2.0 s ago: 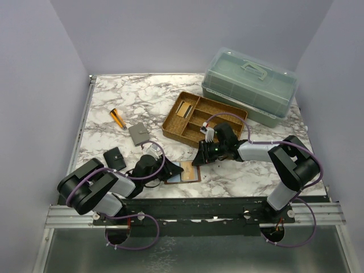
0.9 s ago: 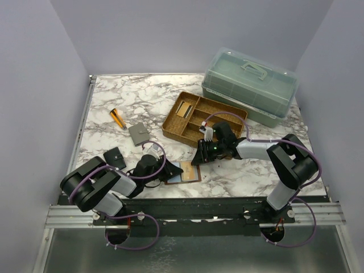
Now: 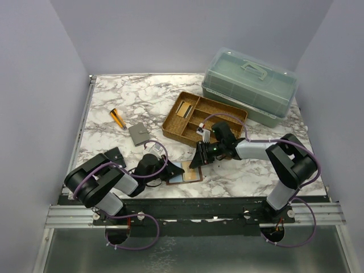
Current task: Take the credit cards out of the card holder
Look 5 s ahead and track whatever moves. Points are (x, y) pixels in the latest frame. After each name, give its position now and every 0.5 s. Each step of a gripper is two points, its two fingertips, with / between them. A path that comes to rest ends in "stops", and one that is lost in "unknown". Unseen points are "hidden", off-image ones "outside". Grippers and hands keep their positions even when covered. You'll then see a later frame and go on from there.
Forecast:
gold credit card: (191, 171) (191, 171) (190, 171) (189, 172) (188, 173) (184, 173) (181, 170) (182, 171) (173, 145) (177, 113) (182, 104)
robot's left gripper: (184, 170)/(184, 170) (184, 171)/(184, 170) (183, 171)/(186, 169) (185, 171)/(185, 171) (182, 173)/(182, 173) (179, 173)/(179, 173) (179, 169)/(179, 169) (178, 173)/(178, 173) (171, 147)/(171, 147) (176, 105)/(176, 105) (180, 102)/(180, 102)
robot's right gripper: (190, 166)/(192, 166) (191, 163)/(194, 163) (191, 163)/(193, 162) (191, 163)/(192, 162) (191, 164)/(192, 163) (189, 166)/(193, 163) (190, 171)/(191, 167) (192, 165)/(195, 162) (194, 166)/(195, 161) (196, 165)/(197, 158) (199, 161)/(200, 154)

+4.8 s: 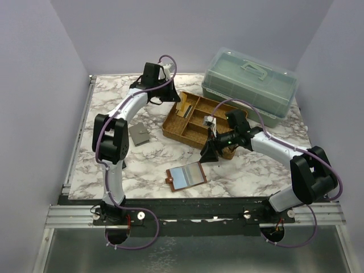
gold credit card: (181, 102) (184, 107) stops
robot's left gripper: (179, 99)/(179, 99) (180, 106)/(180, 106) (175, 95)/(181, 95) (155, 107)/(169, 103) (180, 150)/(189, 147) (186, 170)/(194, 167) (185, 173)/(194, 170) (184, 176)/(189, 174) stops
robot's right gripper: (199, 161)/(200, 154) (200, 161)/(200, 154) (200, 162)/(201, 154) (201, 163)/(202, 154) (201, 164)/(201, 158) (201, 163)/(202, 158) (200, 162)/(201, 160) (197, 166)/(198, 165) (195, 167)/(197, 165) (193, 170)/(194, 168) (193, 165)/(196, 162)

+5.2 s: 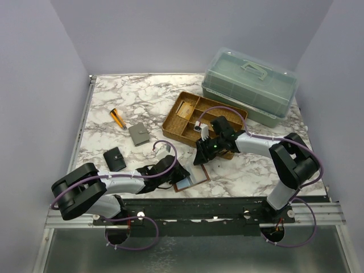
robot's left gripper: (187, 174)/(189, 173) (187, 174)/(189, 173) (187, 174)/(189, 174) (184, 175)/(186, 174) (180, 173)/(183, 171) (168, 165)/(173, 163) (168, 167)/(173, 165) (177, 170)/(181, 167) (182, 171)/(185, 168) (184, 172)/(187, 170) (184, 174)/(187, 172)
robot's right gripper: (194, 164)/(197, 161) (193, 165)/(196, 163) (192, 169)/(194, 168) (191, 171)/(193, 170) (190, 172)/(191, 172) (176, 179)/(177, 177) (178, 180)/(180, 177) (188, 174)/(189, 171) (196, 165)/(198, 162) (195, 167)/(198, 164) (195, 168)/(198, 166)

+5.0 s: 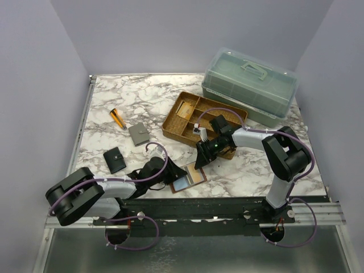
brown card holder: (187, 177) (188, 177) (189, 177) (189, 176) (187, 173) (185, 174) (184, 170) (183, 166) (186, 165) (190, 165) (191, 165)
gold credit card with black stripe: (195, 173) (195, 173) (196, 174) (195, 174) (193, 172) (192, 174) (192, 169) (191, 166) (194, 164) stops
robot's left gripper: (184, 174)/(187, 172) (186, 174)/(188, 173) (188, 174)/(189, 173) (188, 173)/(188, 173) (186, 171)/(186, 171) (187, 174)/(187, 174) (186, 170)/(186, 170) (186, 165)/(186, 165) (189, 164)/(189, 164) (190, 162)/(192, 163) (193, 162)/(193, 162)
robot's right gripper: (195, 168)/(198, 166) (195, 168)/(197, 167) (194, 169)/(196, 168) (194, 169)/(196, 168) (198, 158)/(199, 155) (198, 160)/(198, 156) (198, 163)/(197, 160) stops

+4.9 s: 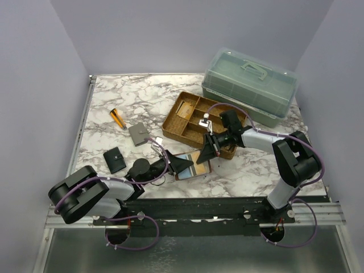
gold credit card with black stripe: (198, 164) (190, 165) (182, 160) (172, 142) (174, 118) (180, 107) (183, 108) stops
robot's left gripper: (193, 162)/(193, 162) (187, 162)/(187, 162) (179, 159)/(179, 159) (170, 142)/(170, 142) (171, 112)/(171, 112) (177, 103)/(177, 103) (185, 105)/(185, 105) (173, 98)/(178, 98) (145, 117)/(159, 112) (165, 141)/(174, 139) (184, 163)/(193, 165)
robot's right gripper: (196, 162)/(196, 162) (196, 162)/(196, 162) (197, 162)/(197, 162) (196, 164)/(196, 164) (196, 163)/(196, 163) (196, 164)/(196, 163) (196, 163)/(196, 163) (196, 163)/(196, 163) (184, 163)/(185, 161) (190, 167)/(189, 161) (213, 166)/(213, 157)

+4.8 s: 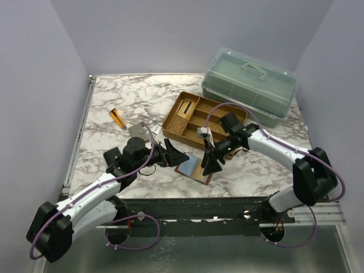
brown card holder: (196, 168) (196, 168) (196, 168) (196, 168) (196, 168) (196, 168) (195, 168) (194, 169) (187, 172) stops
robot's left gripper: (180, 156)/(188, 157) (188, 168)/(198, 169) (193, 169)/(202, 170) (193, 168)/(202, 169) (195, 163)/(201, 162) (197, 166)/(201, 164) (194, 168)/(199, 167) (192, 170)/(197, 169) (184, 173)/(186, 171) (181, 168)/(184, 166) (183, 170)/(187, 168)
robot's right gripper: (203, 174)/(202, 166) (216, 174)/(214, 164) (213, 171)/(211, 161) (213, 172)/(211, 161) (213, 177)/(208, 166) (209, 175)/(207, 168) (211, 174)/(209, 168) (207, 171)/(206, 166) (200, 169)/(199, 163) (194, 174)/(193, 169) (199, 175)/(199, 172)

